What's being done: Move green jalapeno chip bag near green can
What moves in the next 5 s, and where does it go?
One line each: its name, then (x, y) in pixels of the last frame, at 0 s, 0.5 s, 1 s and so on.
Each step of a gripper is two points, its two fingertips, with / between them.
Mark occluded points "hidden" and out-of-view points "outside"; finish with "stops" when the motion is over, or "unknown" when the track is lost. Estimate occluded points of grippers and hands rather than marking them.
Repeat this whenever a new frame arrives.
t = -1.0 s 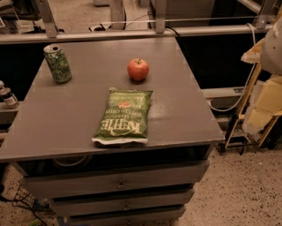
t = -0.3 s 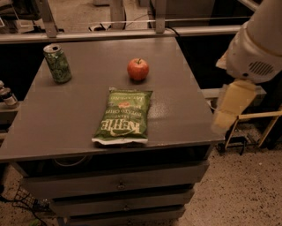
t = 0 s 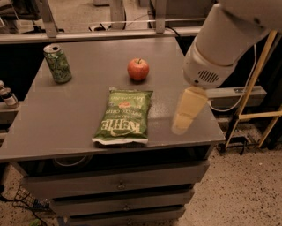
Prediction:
green jalapeno chip bag: (125, 117) (125, 117) (125, 117) (125, 117) (125, 117) (124, 116) (120, 112) (116, 98) (115, 79) (105, 73) (95, 66)
robot gripper: (178, 132)/(178, 120) (139, 124)/(143, 113) (130, 118)/(134, 108) (114, 107)/(120, 98) (104, 111)/(112, 101) (100, 115)/(108, 106) (103, 116)/(107, 109) (104, 98)/(107, 94) (104, 78)/(107, 75) (94, 72)/(97, 68) (84, 66)/(87, 62)

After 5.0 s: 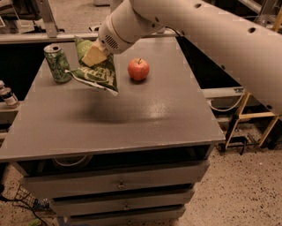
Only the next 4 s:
green jalapeno chip bag: (95, 66) (83, 63) (76, 66) (73, 69) (75, 69) (82, 68) (85, 70) (86, 72) (87, 75)
robot gripper: (84, 66)/(87, 62) (73, 63)/(76, 60) (67, 65)/(70, 62) (64, 68)/(67, 65) (67, 68)/(70, 65) (73, 67)/(76, 64) (72, 69)/(77, 64) (67, 73)/(76, 65) (63, 77)/(75, 65)

